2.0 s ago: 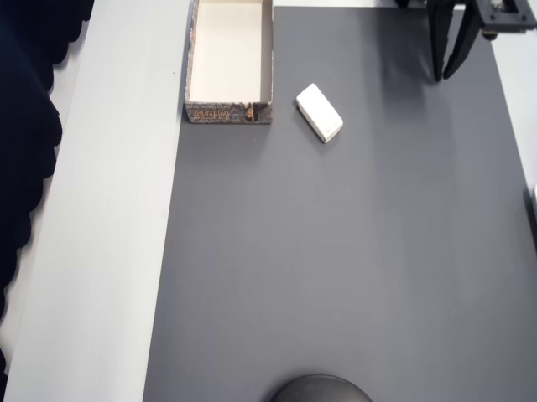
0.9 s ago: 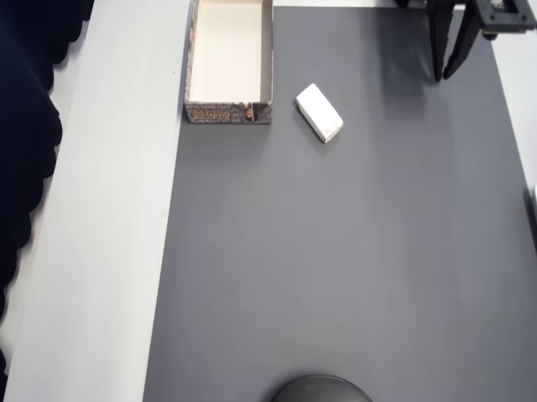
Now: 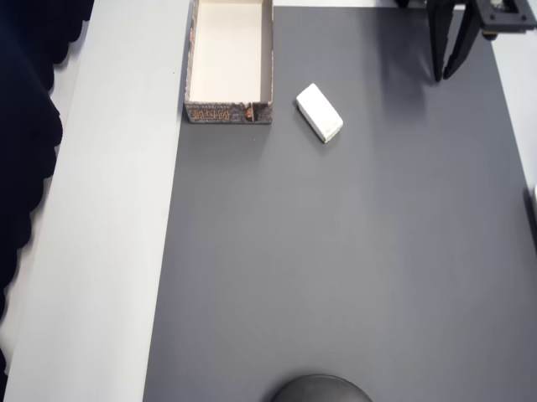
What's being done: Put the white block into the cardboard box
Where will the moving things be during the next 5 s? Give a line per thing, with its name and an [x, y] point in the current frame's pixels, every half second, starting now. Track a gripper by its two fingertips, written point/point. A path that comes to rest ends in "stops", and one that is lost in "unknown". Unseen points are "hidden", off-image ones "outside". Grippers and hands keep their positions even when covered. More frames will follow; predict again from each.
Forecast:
black robot gripper: [438, 80]/[446, 78] [434, 78]/[441, 75] [409, 48]/[417, 47] [369, 56]/[378, 56] [331, 81]/[338, 82] [325, 94]/[332, 93] [326, 96]/[332, 91] [326, 98]/[333, 92] [322, 99]/[329, 93] [316, 107]/[334, 93] [309, 115]/[339, 92]

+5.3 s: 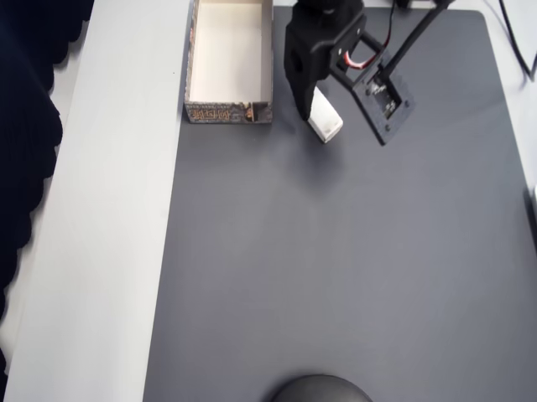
white block: [320, 112] [320, 112] [320, 112] [320, 112] [320, 112] [320, 112] [320, 112] [320, 114] [312, 89] [303, 58] [281, 14]
black robot gripper: [305, 120]/[342, 92] [301, 128]/[343, 97] [306, 129]/[345, 99] [306, 131]/[344, 101] [306, 132]/[342, 103] [306, 132]/[339, 105] [306, 132]/[336, 108] [310, 129]/[332, 112] [301, 100]/[324, 88] [289, 65]/[316, 58] [266, 16]/[295, 14]

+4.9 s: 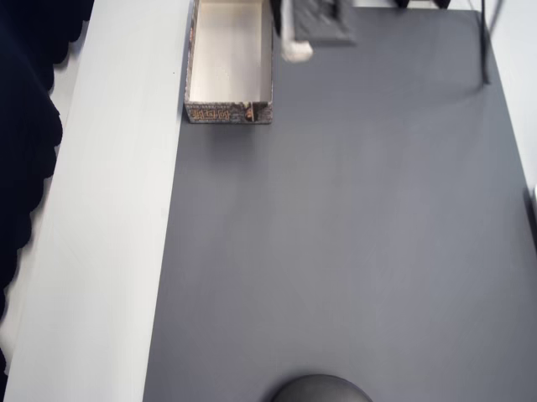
white block: [295, 33] hidden hidden hidden hidden [232, 64] stops
black robot gripper: [279, 37]/[309, 33] [253, 27]/[282, 25] [236, 40]/[265, 40] [219, 54]/[248, 54] [219, 62]/[248, 62] [220, 64]/[249, 63] [220, 58]/[251, 57] [220, 42]/[256, 44] [260, 30]/[294, 33] [361, 25]/[380, 25] [438, 22]/[448, 20]

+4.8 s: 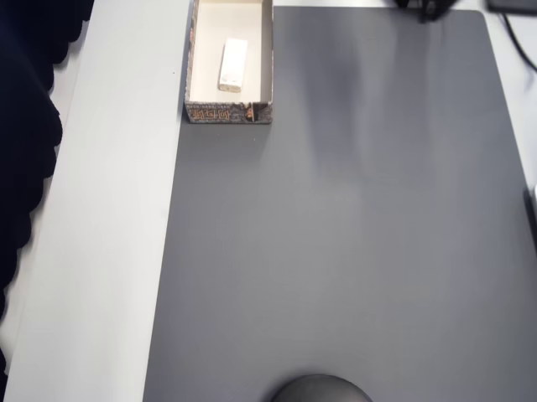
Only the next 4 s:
black robot gripper: [422, 22]/[432, 20] [461, 22]/[471, 19] [461, 44]/[469, 40] [453, 61]/[461, 58] [445, 79]/[452, 76] [441, 86]/[448, 83] [438, 83]/[447, 81] stops

